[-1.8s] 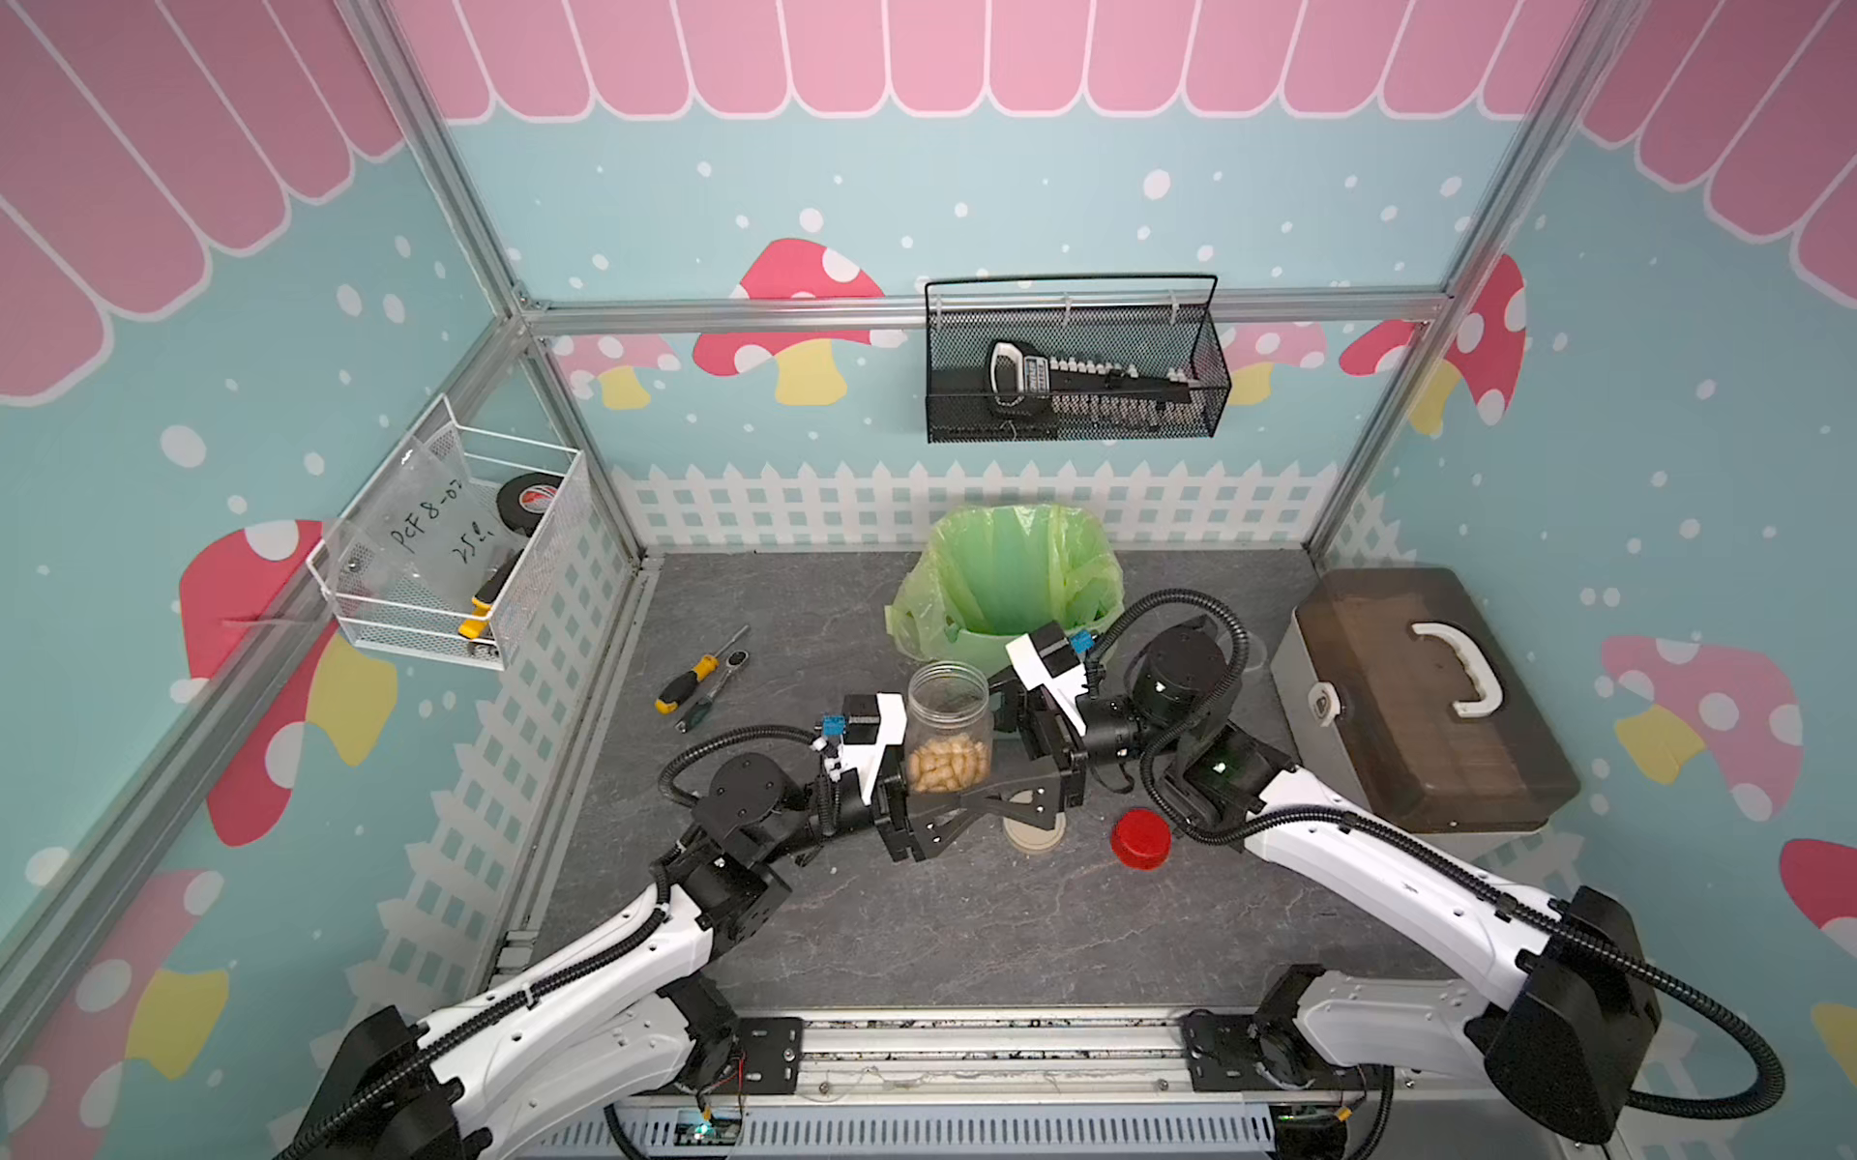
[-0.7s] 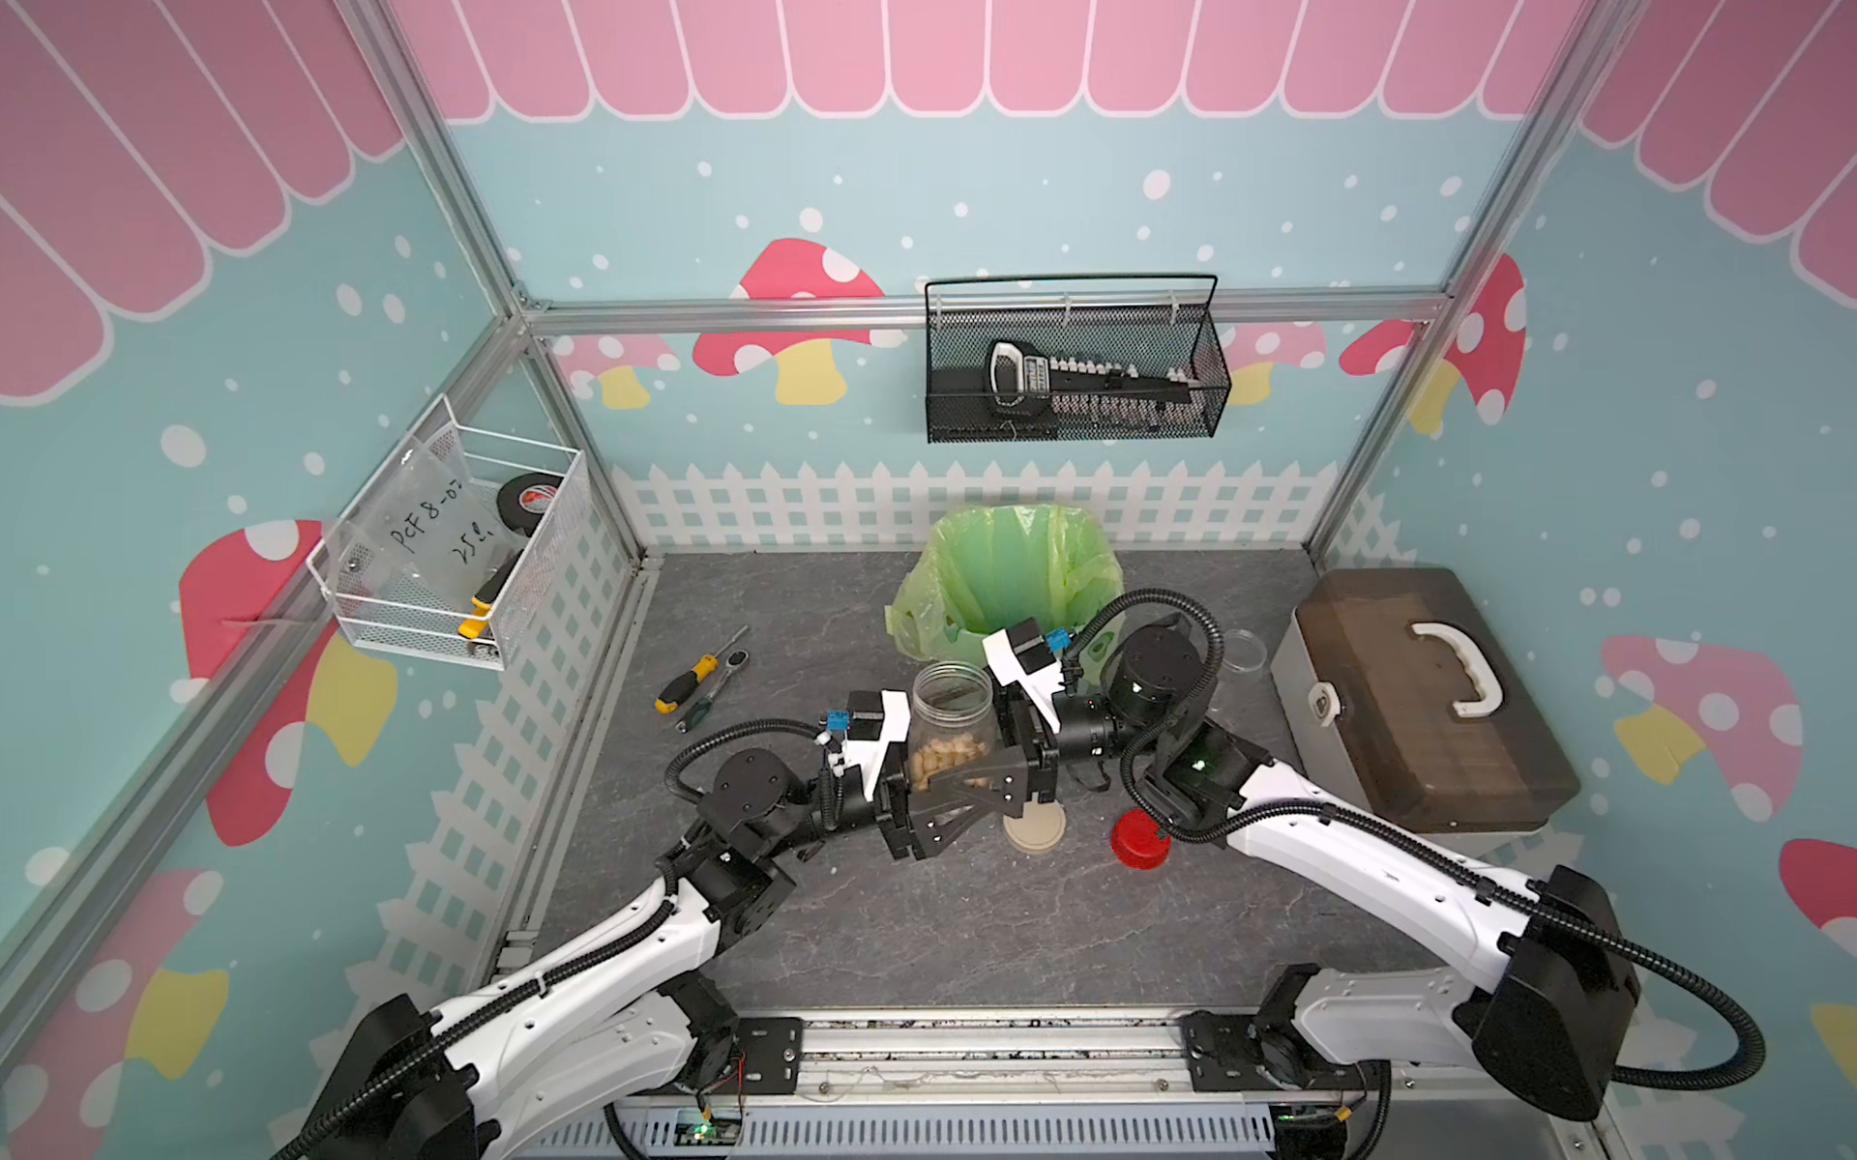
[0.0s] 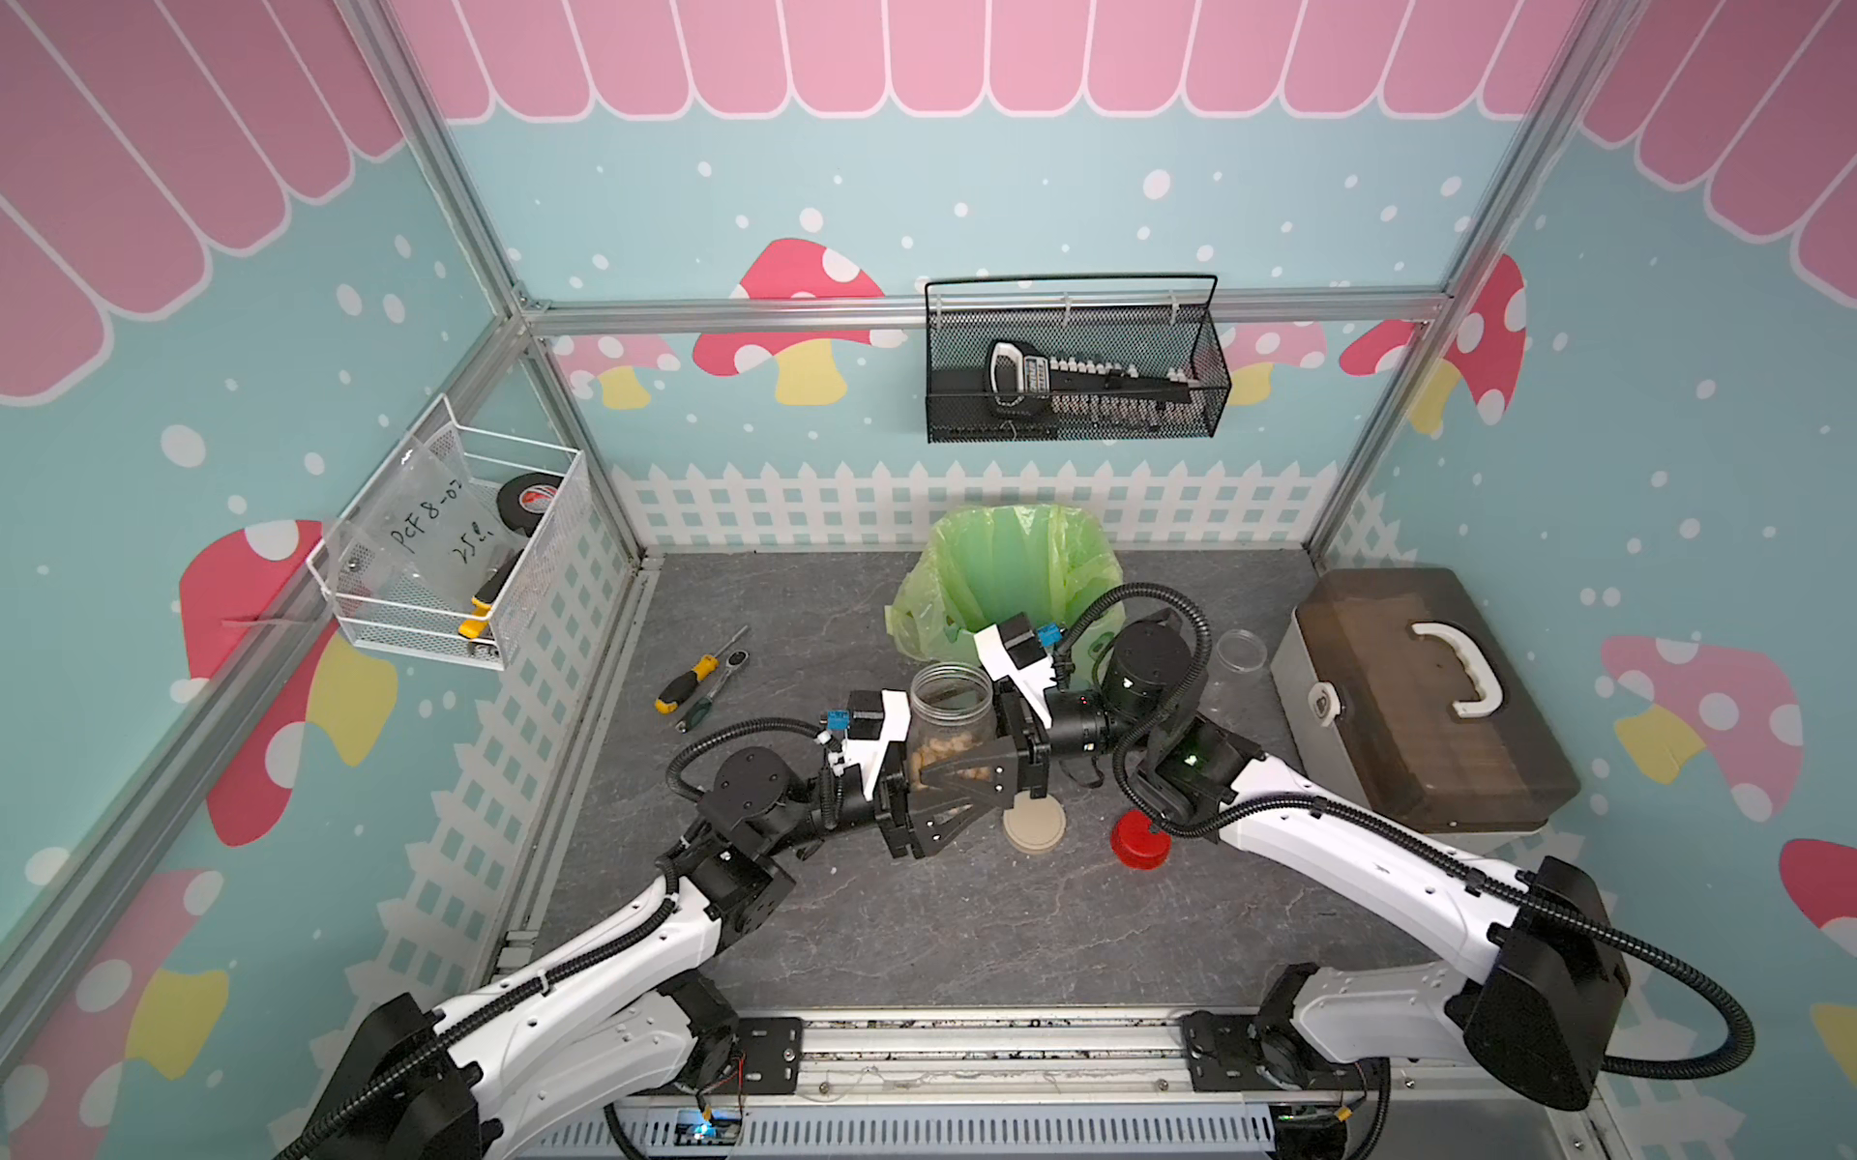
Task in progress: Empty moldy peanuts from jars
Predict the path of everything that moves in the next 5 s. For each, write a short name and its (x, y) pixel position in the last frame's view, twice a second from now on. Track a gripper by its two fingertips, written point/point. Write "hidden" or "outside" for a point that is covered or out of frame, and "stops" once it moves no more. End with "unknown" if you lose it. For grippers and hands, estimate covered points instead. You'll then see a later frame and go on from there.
clear plastic peanut jar: (949, 728) (955, 737) (975, 725) (995, 713) (1056, 664) (1082, 600) (1100, 568) (1108, 558) (1103, 556) stops
robot's left gripper: (981, 736)/(997, 794) (976, 726)/(999, 809) (984, 734)/(1002, 818) (947, 700)/(990, 770) (894, 682)/(959, 729) (873, 683)/(946, 718) stops
robot's right gripper: (921, 774)/(912, 717) (926, 783)/(916, 724) (941, 762)/(939, 707) (963, 735)/(982, 688) (1018, 678)/(1061, 637) (1050, 610)/(1104, 570) (1070, 571)/(1119, 529) (1073, 565)/(1106, 517) (1073, 563)/(1093, 511) (1071, 563)/(1083, 511) (1071, 566)/(1075, 514)

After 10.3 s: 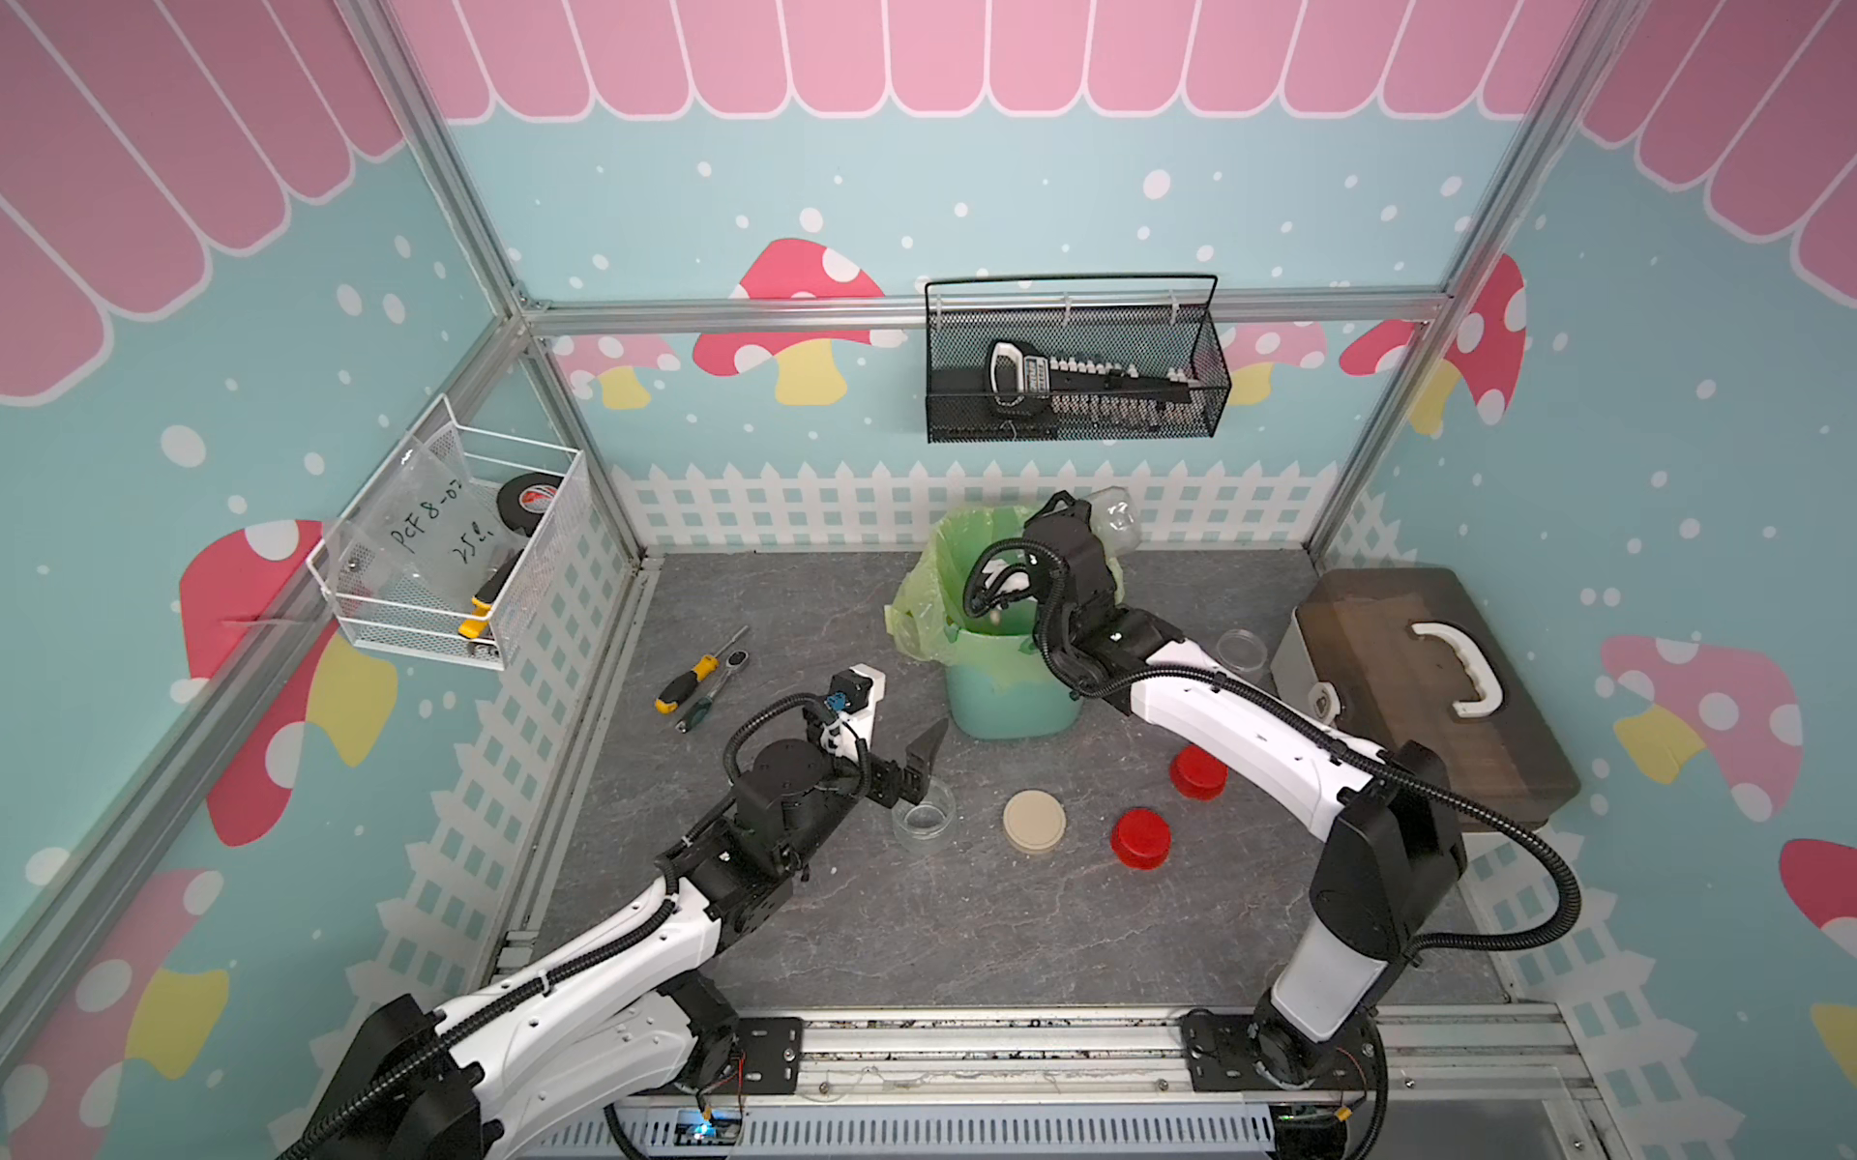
clear plastic peanut jar: (1085, 536) (1085, 536) (1085, 536) (1084, 537) (1088, 534) (1091, 529) (1086, 530) (1125, 533) (1137, 514) (1123, 530) (1117, 530)
robot's right gripper: (1084, 546)/(1065, 498) (1082, 548)/(1064, 499) (1080, 549)/(1064, 500) (1081, 550)/(1063, 502) (1082, 545)/(1063, 496) (1078, 542)/(1059, 493) (1075, 541)/(1058, 492) (1073, 572)/(1084, 515) (1094, 536)/(1136, 485) (1081, 534)/(1121, 494) (1077, 541)/(1113, 517)

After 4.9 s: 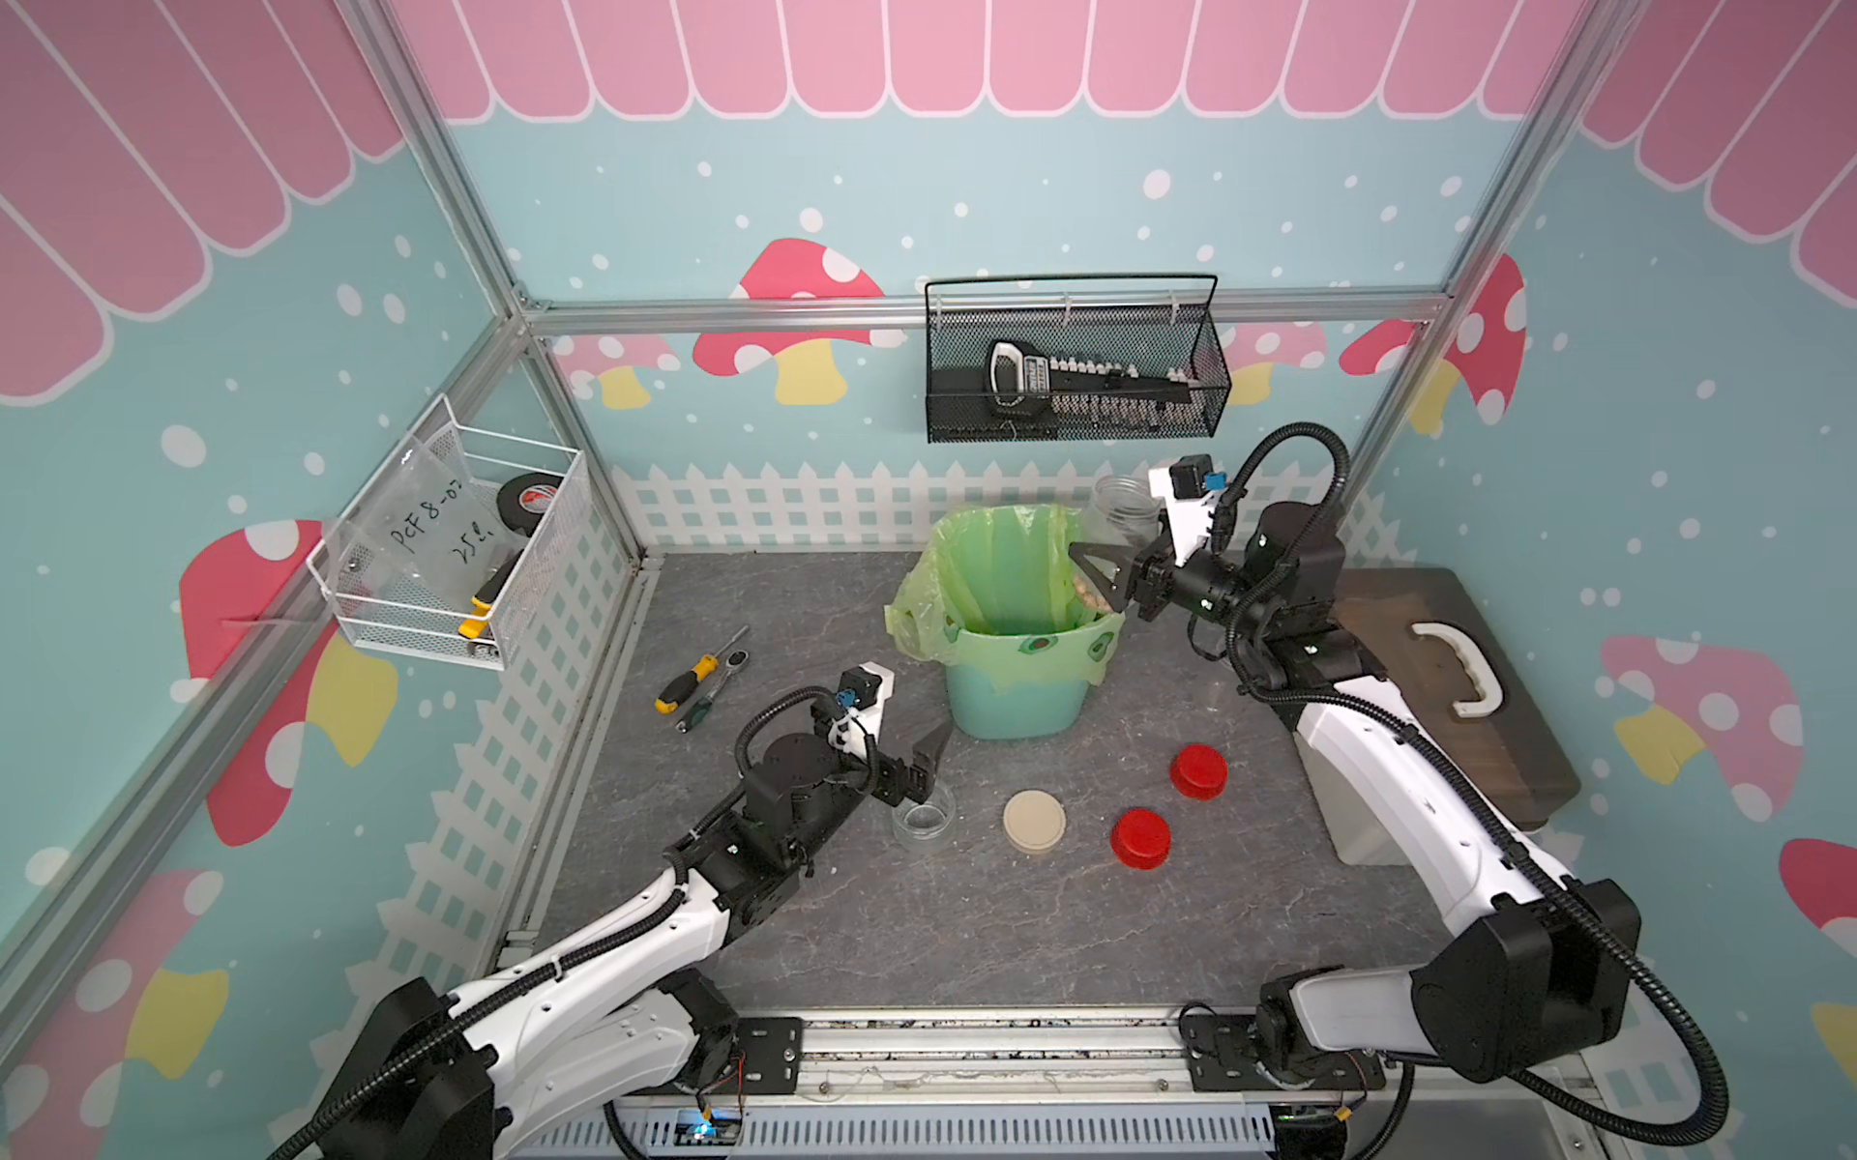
clear plastic peanut jar: (1114, 548) (1126, 481) (1105, 525) (1097, 534) (1097, 539) (1086, 546) stops
robot's right gripper: (1073, 546)/(1108, 519) (1081, 501)/(1133, 463) (1070, 546)/(1104, 497) (1071, 544)/(1084, 492) (1078, 549)/(1077, 499) (1075, 552)/(1069, 503) (1067, 550)/(1053, 504) stops

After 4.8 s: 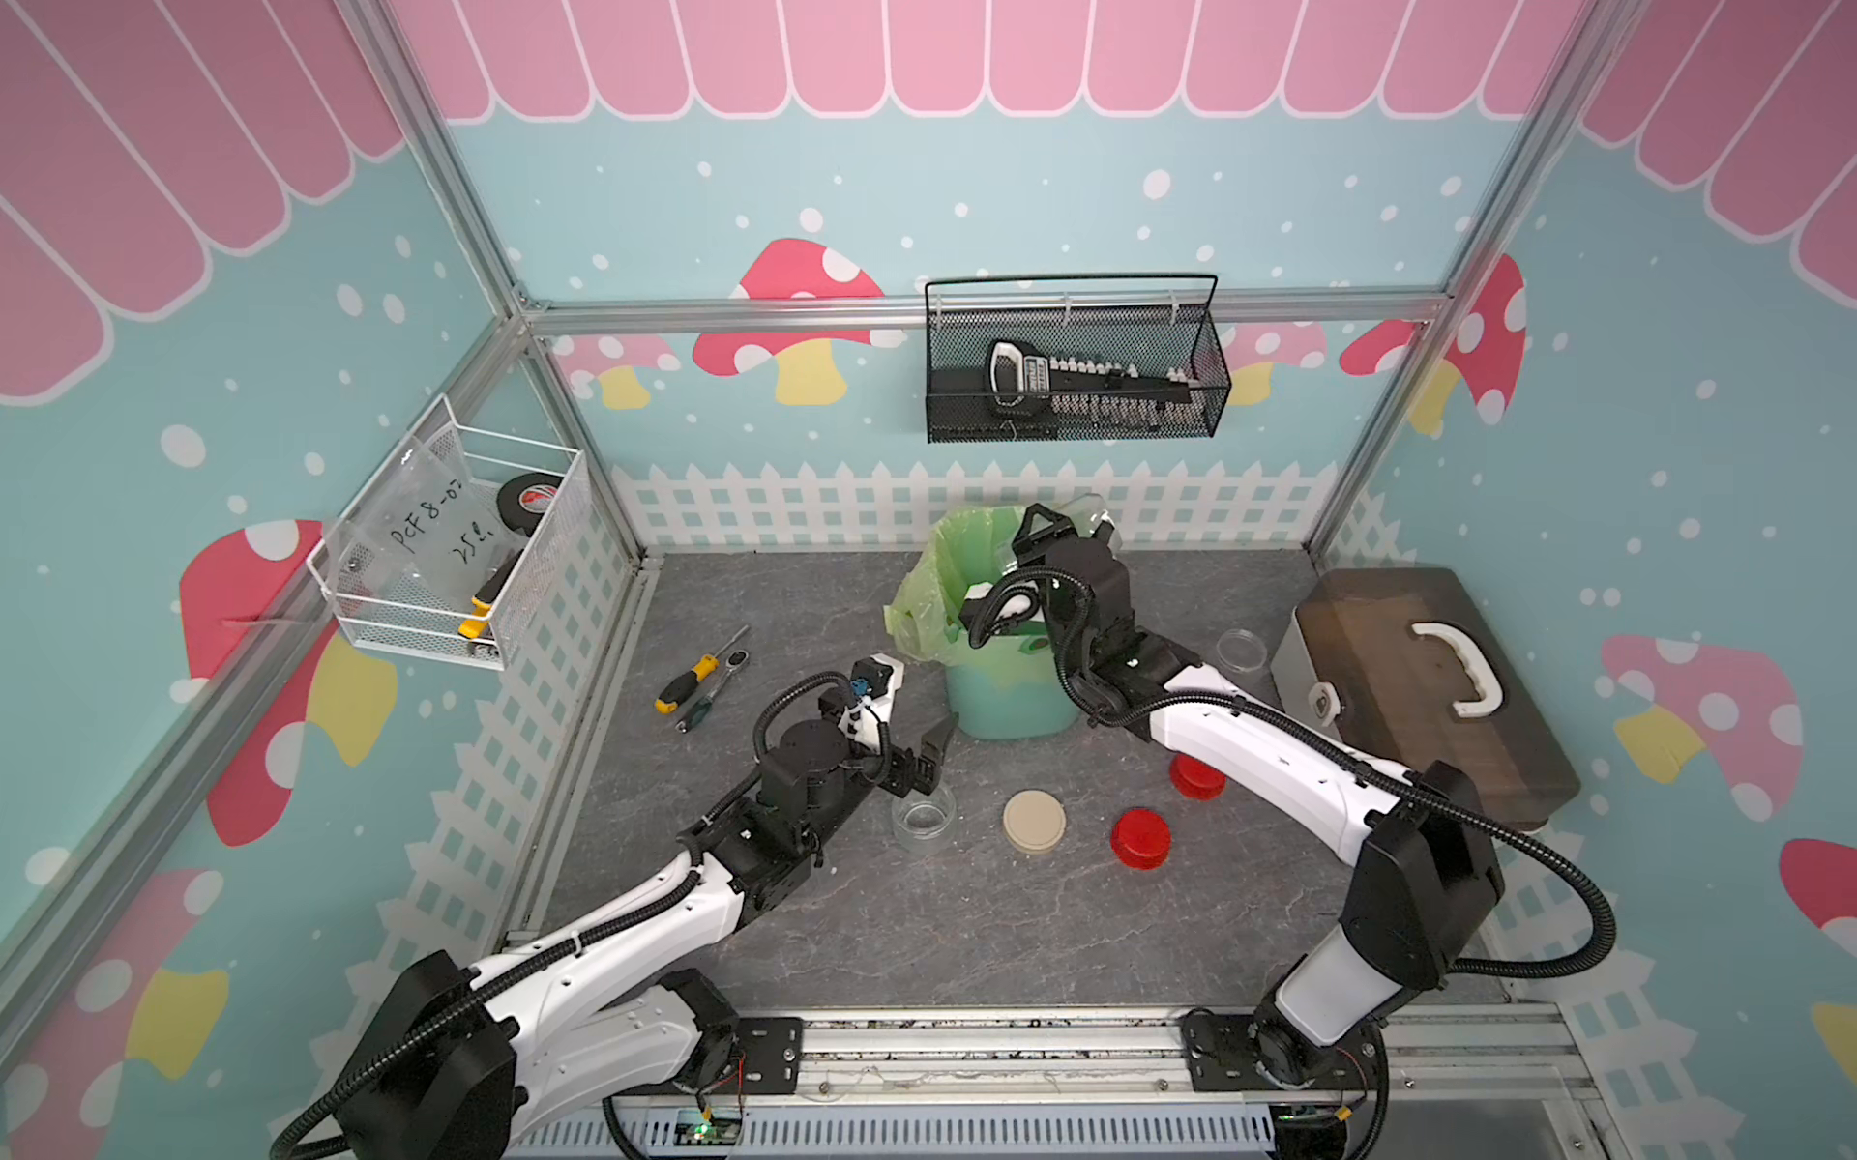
clear plastic peanut jar: (1065, 542) (1085, 545) (1103, 534) (1108, 531) (1094, 529) (1079, 528) (1089, 520) (1114, 507) (1115, 502) (1116, 496) (1106, 512)
robot's right gripper: (1059, 555)/(1038, 511) (1067, 550)/(1057, 501) (1069, 550)/(1067, 496) (1078, 550)/(1081, 493) (1080, 539)/(1061, 490) (1072, 542)/(1041, 500) (1061, 546)/(1048, 495) (1072, 527)/(1116, 466) (1024, 580)/(1070, 529) (1047, 560)/(1096, 516) (1078, 541)/(1104, 486)

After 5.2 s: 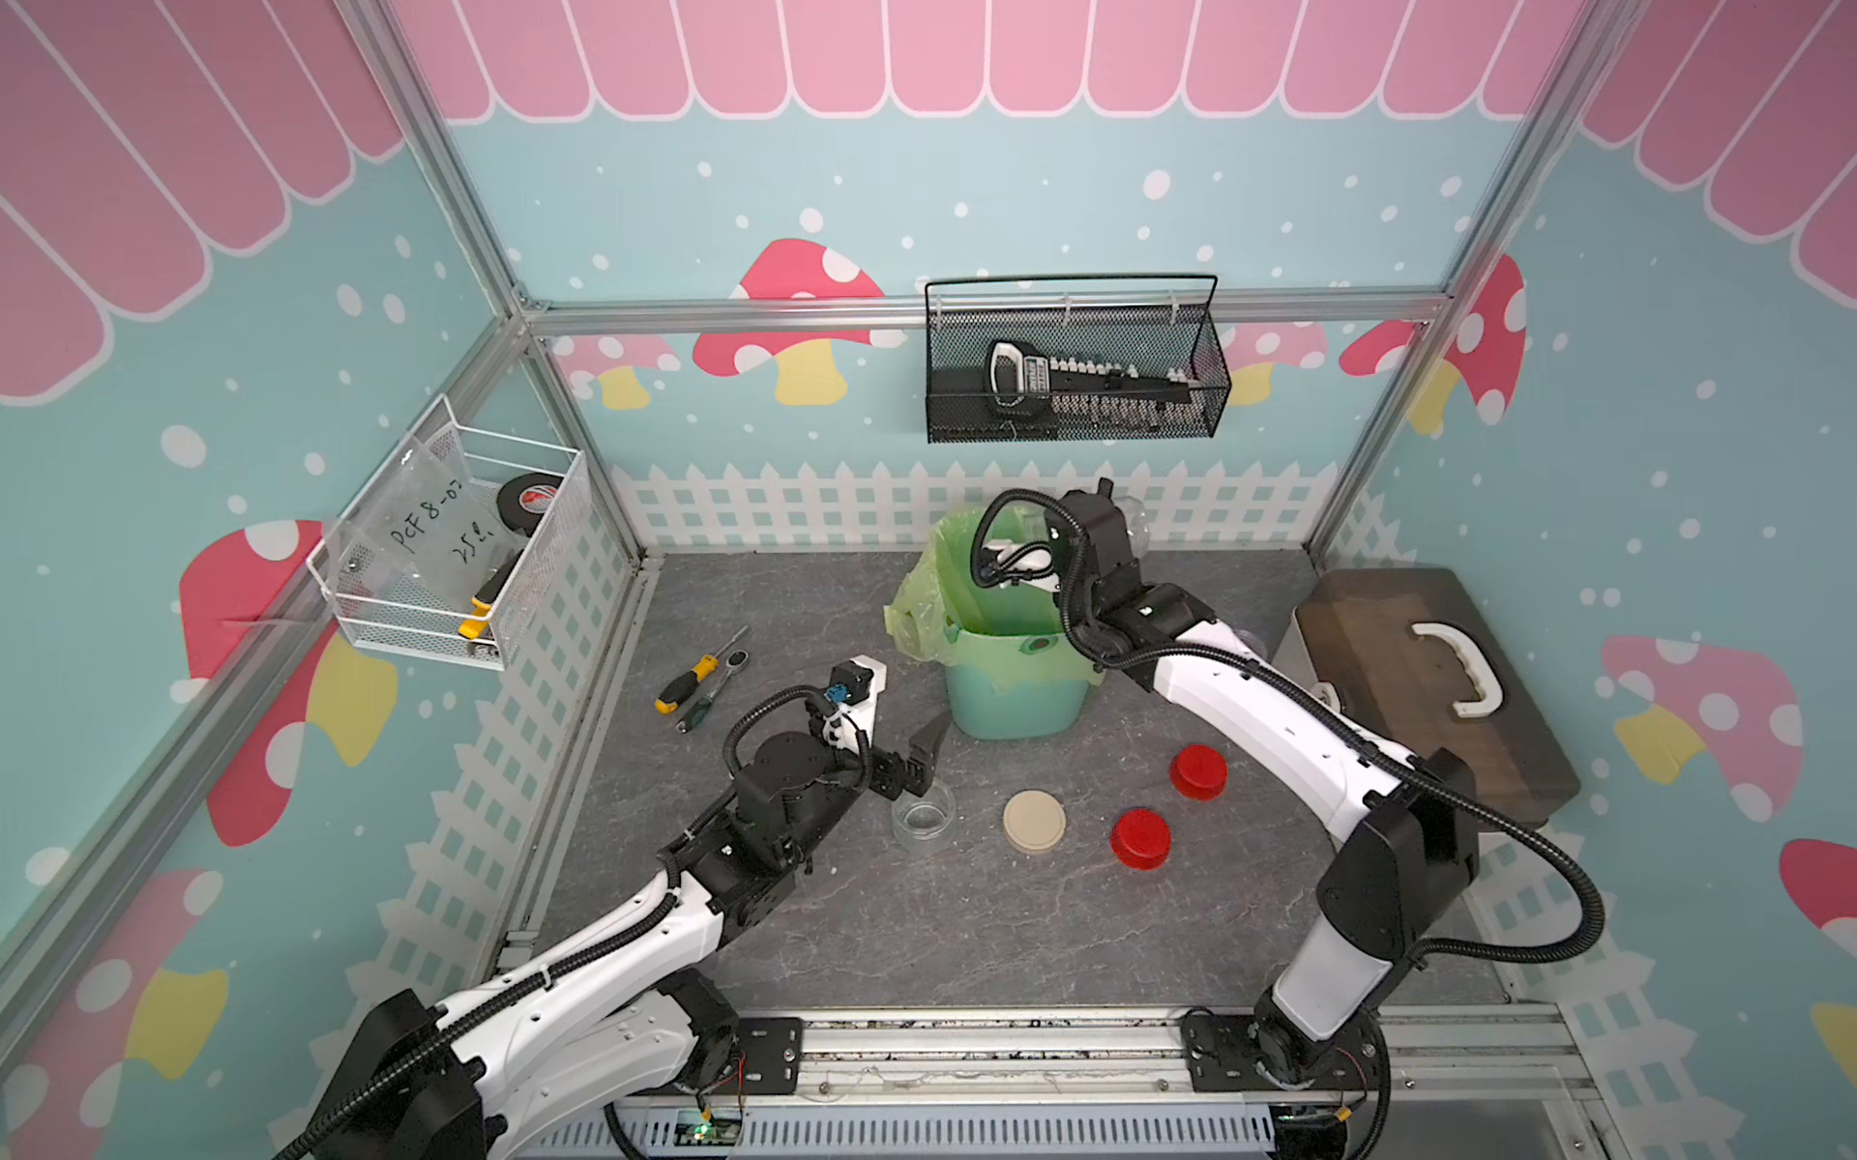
clear plastic peanut jar: (1094, 531) (1087, 516) (1120, 520) (1100, 567) (1065, 623) (1025, 657) (985, 691) (955, 712) (937, 722) stops
robot's left gripper: (874, 680)/(947, 715) (873, 679)/(947, 714) (873, 679)/(947, 714) (872, 685)/(944, 721) (879, 684)/(940, 729) (916, 696)/(959, 755) (939, 704)/(972, 766) (946, 707)/(972, 774) (956, 718)/(973, 777) stops
robot's right gripper: (1079, 551)/(1077, 497) (1086, 529)/(1056, 487) (1077, 532)/(1076, 477) (1059, 564)/(1110, 512) (1019, 640)/(1052, 594) (981, 680)/(980, 644) (955, 723)/(942, 687) (937, 747)/(918, 704) (927, 762)/(906, 720) stops

